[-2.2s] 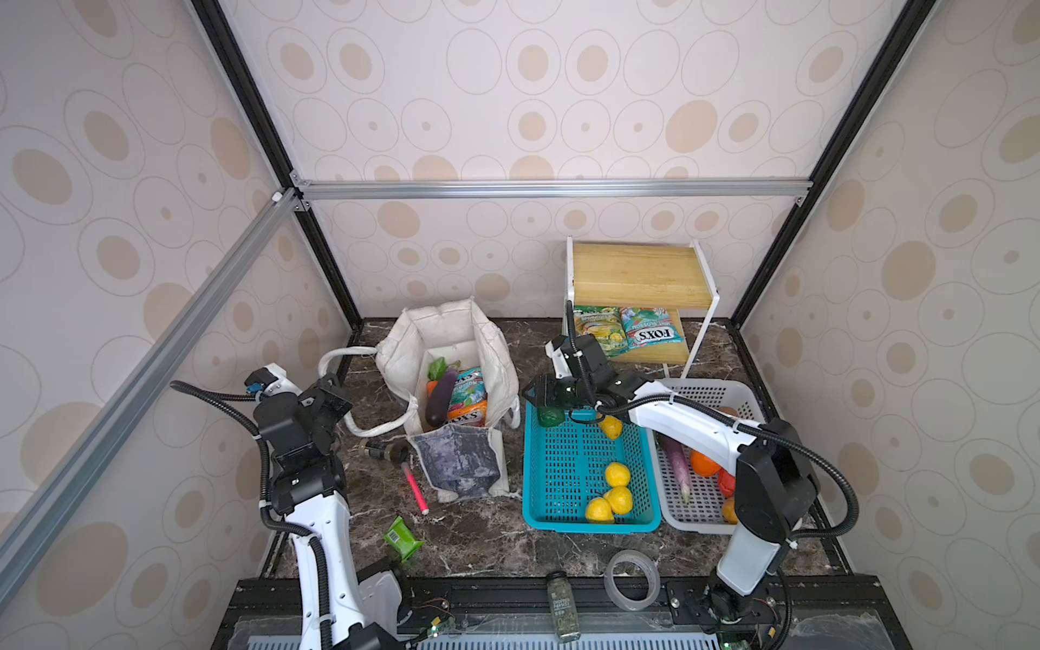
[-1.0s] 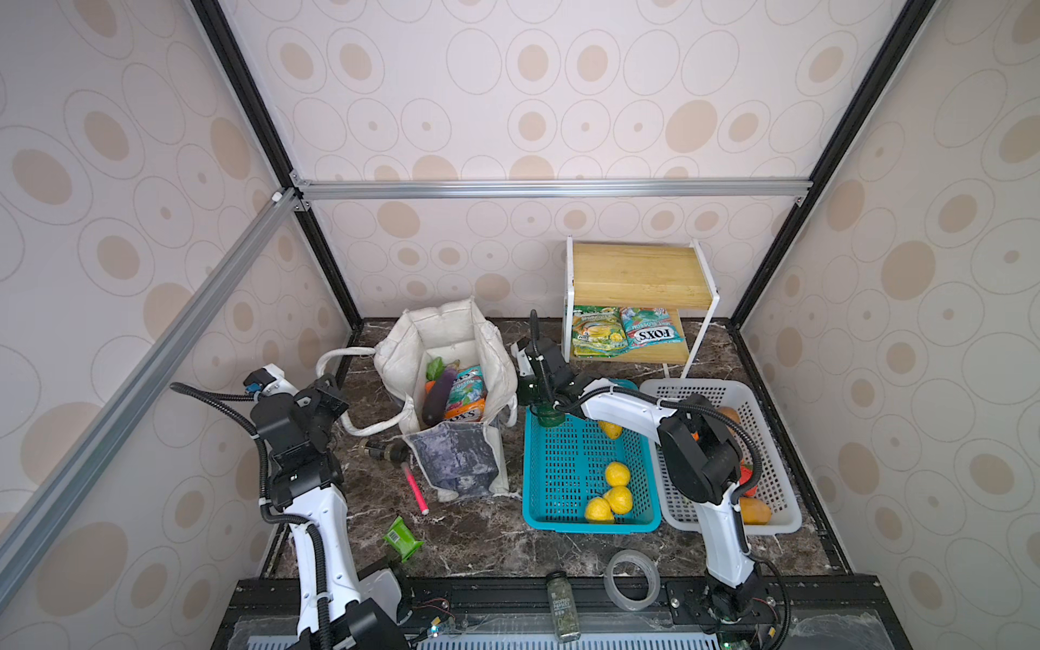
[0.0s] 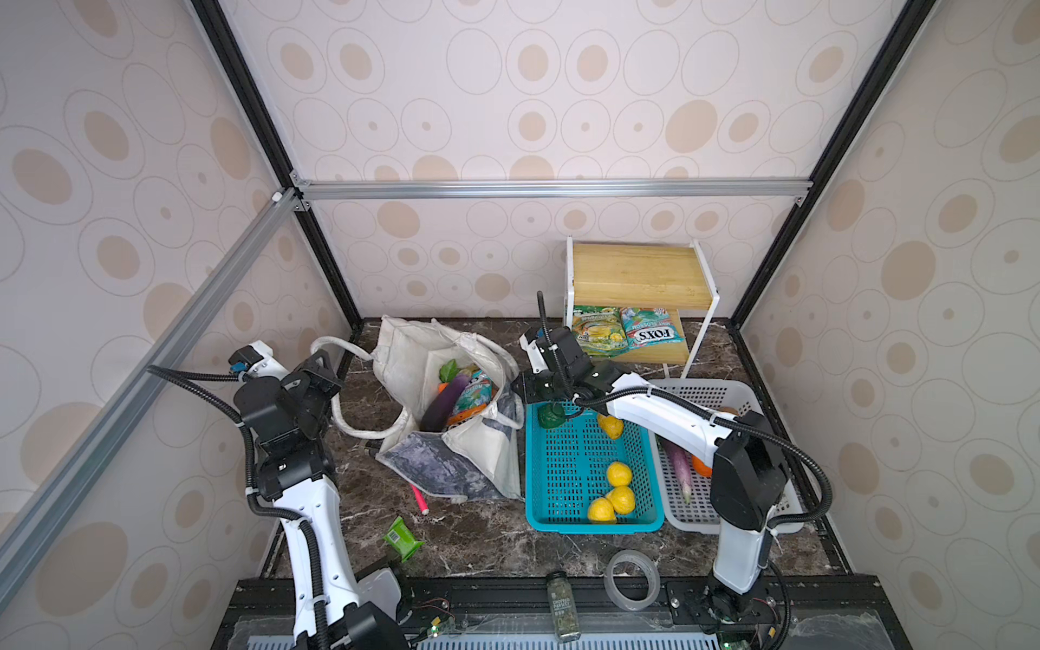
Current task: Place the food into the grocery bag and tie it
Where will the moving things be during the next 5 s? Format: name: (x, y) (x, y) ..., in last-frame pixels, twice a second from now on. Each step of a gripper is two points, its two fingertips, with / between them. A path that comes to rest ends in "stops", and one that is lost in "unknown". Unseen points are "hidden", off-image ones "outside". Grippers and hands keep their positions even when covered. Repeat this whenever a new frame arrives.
robot's left gripper: (320, 354)/(321, 353) (323, 349)/(325, 347) (382, 321)/(384, 320) (458, 316)/(460, 315) (455, 311)/(457, 311) (452, 312)/(454, 312) (451, 308)/(453, 308) (452, 329)/(467, 331) (426, 331)/(454, 331) (415, 328)/(417, 328) (427, 315)/(429, 314)
robot's right gripper: (509, 385)/(514, 384) (510, 379)/(513, 378) (513, 351)/(515, 350) (463, 356)/(465, 355) (447, 369)/(448, 369) (441, 376)/(442, 376) (439, 381)/(440, 381) (434, 359)/(435, 359) (441, 369)/(442, 369) (442, 371)/(442, 371) (431, 407)/(432, 406)

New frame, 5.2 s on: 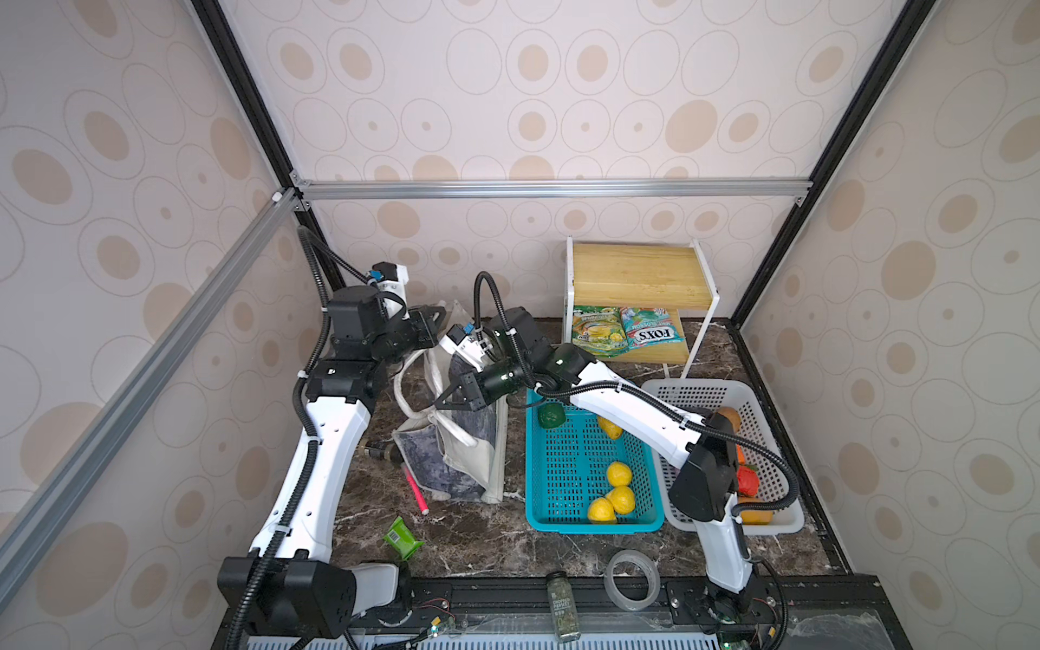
robot's left gripper: (442, 312)/(445, 311) (442, 317)/(444, 317) (441, 341)/(459, 340) (428, 345)/(445, 343) (441, 342)/(442, 341) (441, 349)/(442, 349) (441, 347)/(442, 347) (441, 352)/(445, 351) (437, 330)/(447, 330) (468, 360)/(478, 362) (486, 364)/(498, 368)
robot's right gripper: (433, 405)/(433, 405) (420, 366)/(421, 367) (421, 348)/(423, 349) (426, 360)/(429, 361) (436, 357)/(440, 358) (449, 335)/(453, 336) (444, 338)/(451, 342) (438, 340)/(438, 341) (454, 341)/(455, 341) (459, 338)/(460, 338) (467, 329)/(475, 333)

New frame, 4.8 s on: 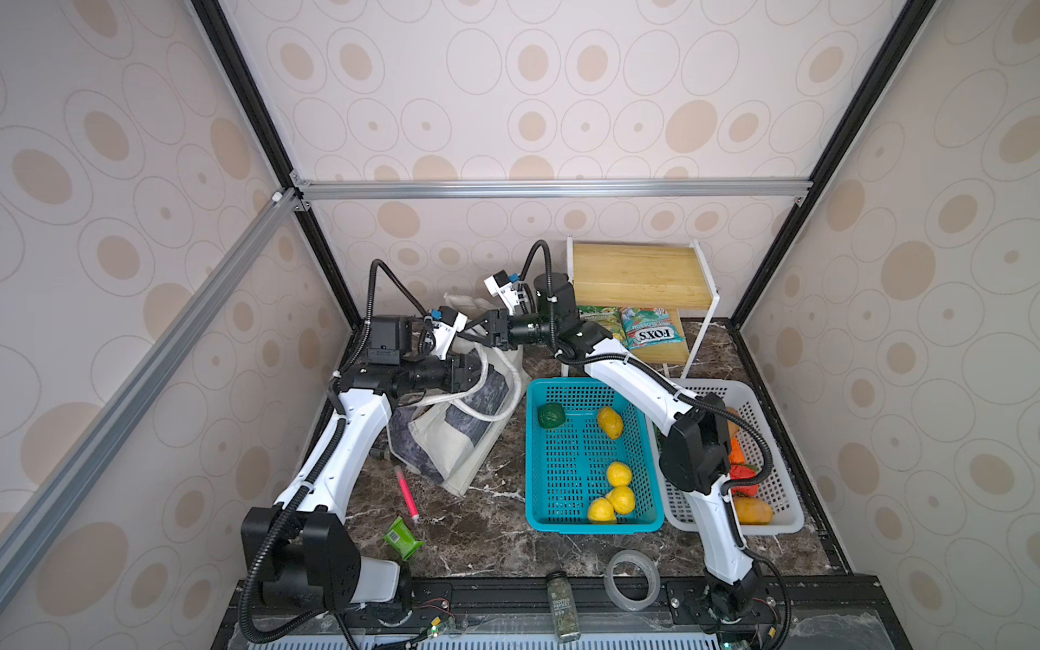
robot's left gripper: (482, 366)/(494, 370) (492, 360)/(505, 364) (496, 353)/(505, 355) (505, 354)/(506, 354) (482, 339)/(483, 338) (460, 329)/(461, 328) (459, 329)/(460, 329) (449, 338)/(451, 338) (439, 337)/(441, 337) stops
robot's right gripper: (459, 332)/(464, 334) (462, 320)/(471, 325) (451, 318)/(459, 324) (451, 320)/(459, 325) (472, 322)/(480, 326) (492, 350)/(498, 349) (472, 365)/(474, 358) (458, 388)/(456, 379) (440, 395)/(435, 384) (437, 389)/(434, 382) (434, 380)/(433, 371)

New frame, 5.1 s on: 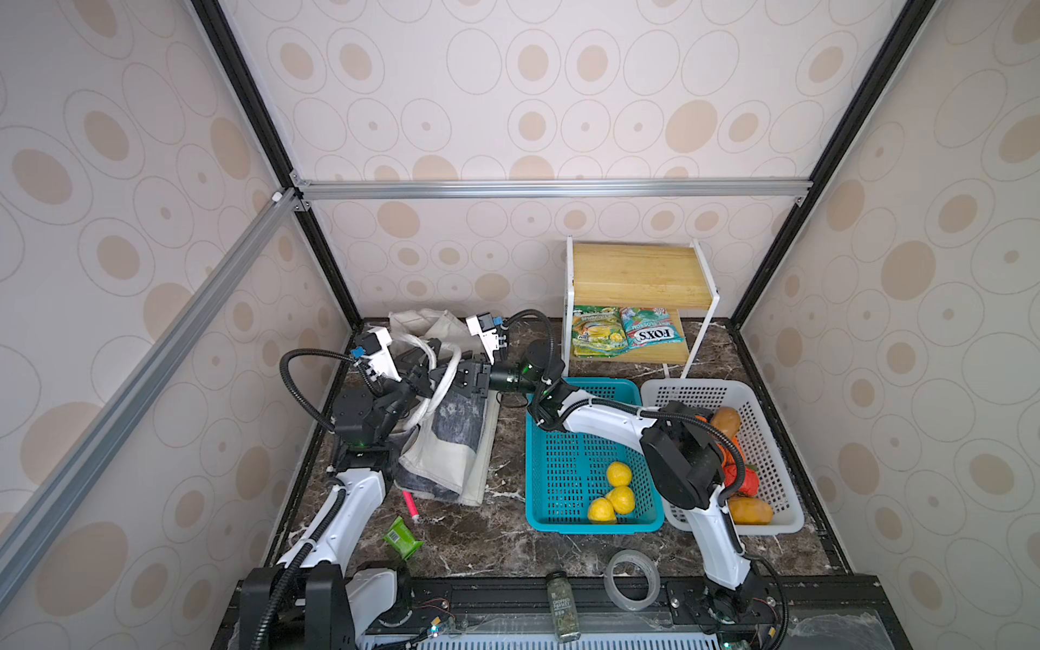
cream canvas grocery bag: (444, 408) (443, 408) (442, 408) (442, 408) (443, 407) (445, 401) (448, 396) (454, 391) (453, 380) (450, 370) (455, 367)
robot's left gripper: (438, 342)/(440, 342) (437, 344)/(440, 344) (436, 348)/(438, 348) (428, 356)/(430, 355) (403, 356)/(404, 355) (373, 336)/(373, 334) (362, 316)/(362, 315) (352, 315)/(353, 313) (342, 320)/(342, 319) (371, 323)/(371, 321) (372, 330)/(373, 329)
robot's right gripper: (433, 379)/(433, 369) (434, 375)/(435, 369) (441, 372)/(442, 371) (450, 369)/(450, 369) (463, 367)/(464, 367) (483, 353)/(484, 352) (498, 353)/(499, 352) (507, 360)/(508, 360) (494, 316)/(495, 315) (510, 312)/(511, 312) (508, 315)/(510, 313)

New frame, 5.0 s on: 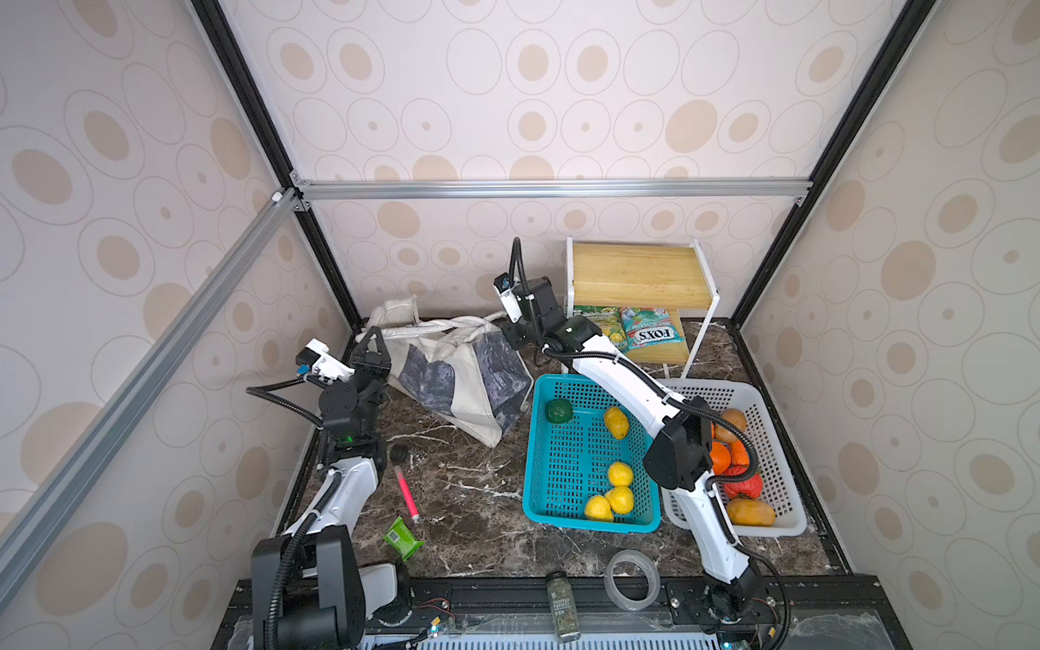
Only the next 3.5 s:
robot's left gripper: (373, 330)/(373, 329) (356, 331)/(369, 311) (335, 351)/(362, 329) (357, 425)/(388, 403) (369, 439)/(409, 419) (371, 424)/(413, 411) (379, 416)/(421, 408) (385, 407)/(427, 401)
robot's right gripper: (508, 315)/(510, 313) (504, 316)/(520, 307) (521, 319)/(545, 304) (644, 384)/(689, 380) (687, 415)/(731, 424) (676, 414)/(718, 419) (667, 408)/(707, 410) (667, 404)/(707, 406)

